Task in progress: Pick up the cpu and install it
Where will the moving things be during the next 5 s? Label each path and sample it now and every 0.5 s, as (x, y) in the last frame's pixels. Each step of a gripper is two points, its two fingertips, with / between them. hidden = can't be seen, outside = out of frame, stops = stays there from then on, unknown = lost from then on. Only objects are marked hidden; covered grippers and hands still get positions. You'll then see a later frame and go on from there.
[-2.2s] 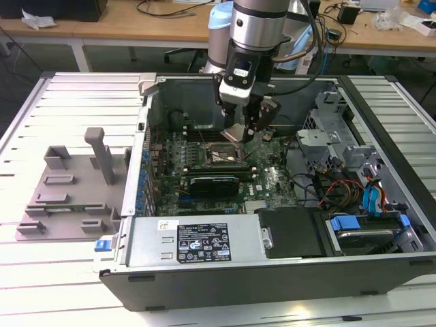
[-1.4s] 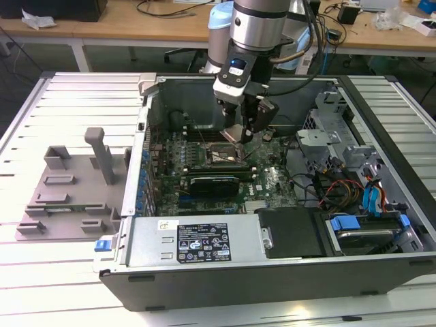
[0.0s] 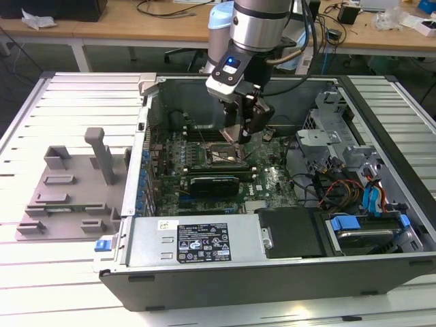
gripper: (241, 144)/(230, 130) (240, 144)/(230, 130) (239, 144)/(230, 130) (238, 144)/(230, 130) (238, 144)/(230, 130) (236, 144)/(231, 130) (235, 143)/(231, 128) (234, 142)/(231, 127) (233, 145)/(231, 130) (233, 148)/(230, 133) (232, 151)/(230, 136)

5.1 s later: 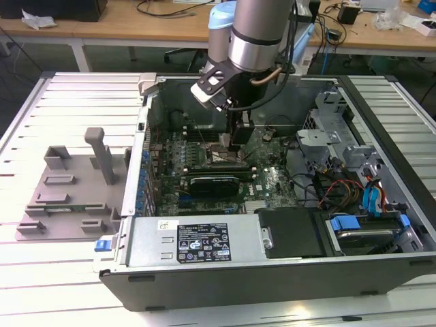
square silver CPU: (231, 141) (230, 141) (229, 142) (228, 145) (226, 149) (225, 150) stops
gripper: (232, 151)/(230, 136) (231, 150)/(228, 136) (228, 152)/(226, 138) (227, 157)/(224, 142) (225, 160)/(223, 146) (224, 161)/(222, 147) stops

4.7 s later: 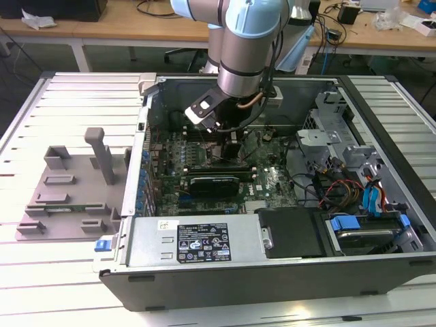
gripper: (223, 163)/(221, 148) (223, 163)/(220, 147) (223, 157)/(221, 143) (222, 153)/(221, 148) (221, 153)/(221, 152) (222, 154)/(222, 153) (224, 155)/(224, 154) (225, 151)/(225, 150) (226, 140)/(226, 139) (228, 130)/(227, 129) (228, 130)/(227, 129)

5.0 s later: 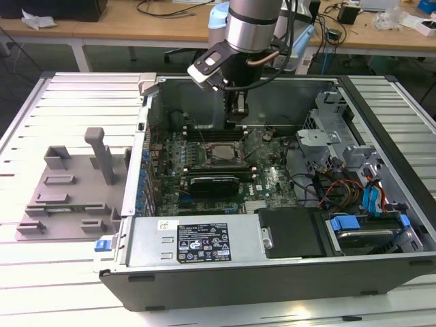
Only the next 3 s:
gripper: (228, 130)/(227, 129) (229, 130)/(229, 129) (229, 130)/(229, 129) (237, 130)/(237, 129) (257, 130)/(257, 130) (265, 133)/(265, 133) (264, 137)/(264, 137)

